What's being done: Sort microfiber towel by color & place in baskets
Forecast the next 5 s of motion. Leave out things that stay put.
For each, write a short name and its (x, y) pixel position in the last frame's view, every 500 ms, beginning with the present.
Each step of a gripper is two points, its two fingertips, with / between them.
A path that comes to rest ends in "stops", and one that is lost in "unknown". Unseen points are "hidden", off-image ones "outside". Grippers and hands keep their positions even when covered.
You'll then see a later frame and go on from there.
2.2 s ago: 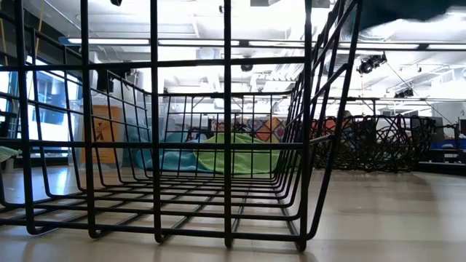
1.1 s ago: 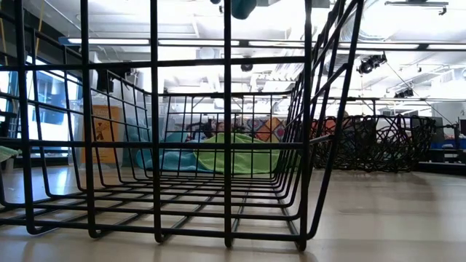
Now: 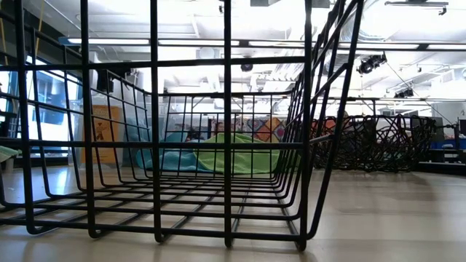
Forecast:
teal towel: hidden (186, 5) (127, 47) (132, 90) (137, 134) stops
left gripper: outside outside (131, 40)/(138, 38) (131, 80)/(138, 78) (131, 119)/(137, 118) (131, 102)/(154, 99) (149, 73)/(172, 67) outside outside outside outside

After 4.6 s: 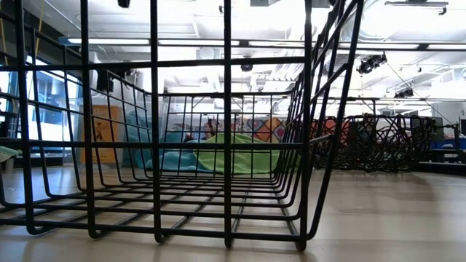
green towel: (239, 154) (239, 154) (239, 154) (239, 154) (244, 155) (249, 133) (284, 86) (337, 47) (373, 76) (372, 118) (372, 144)
right gripper: outside outside outside (231, 137)/(247, 141) (244, 146)/(253, 148) (252, 105)/(257, 106) (282, 44)/(287, 44) (329, 5)/(335, 5) (359, 33)/(365, 34) (362, 86)/(367, 87) (362, 123)/(372, 123)

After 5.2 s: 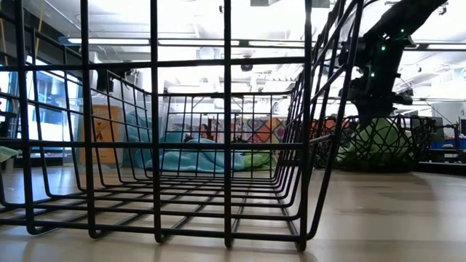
right gripper: (361, 129)/(376, 128) (358, 110)/(376, 114) (341, 82)/(355, 90) outside outside outside outside outside outside outside outside

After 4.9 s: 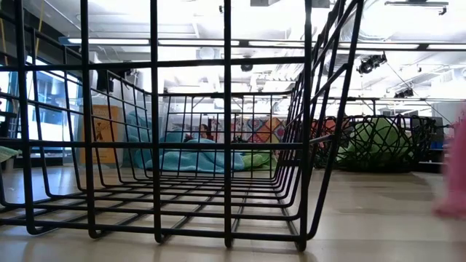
pink towel: (460, 167) (388, 33) (272, 19) (217, 27) (183, 111) (175, 134) stops
right gripper: outside outside outside outside (175, 23)/(182, 28) (194, 21)/(206, 43) outside outside outside (323, 23)/(338, 31) outside

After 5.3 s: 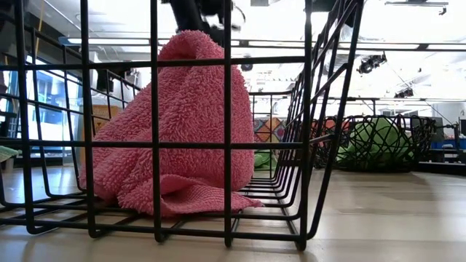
light blue towel: hidden hidden hidden hidden (208, 33) (198, 20) (183, 9) (174, 31) (160, 34) (150, 56) (140, 79)
left gripper: (189, 79)/(215, 76) (191, 126)/(215, 125) (197, 148)/(210, 147) (200, 108)/(206, 107) outside outside outside outside outside outside (133, 39)/(139, 36)

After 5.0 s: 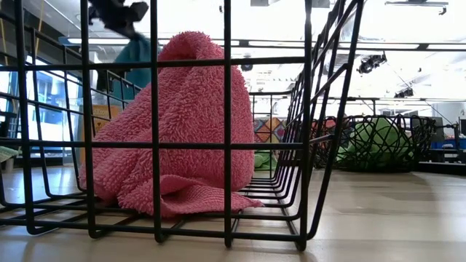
light blue towel: (140, 79) (133, 92) (121, 82) (132, 106) hidden hidden hidden hidden hidden hidden hidden
left gripper: (133, 39)/(139, 36) (120, 61)/(127, 58) (110, 44)/(115, 42) (126, 80)/(132, 80) (132, 102)/(138, 102) (131, 114)/(137, 114) (132, 122)/(139, 120) (128, 112)/(144, 110) (124, 102)/(148, 100) outside outside

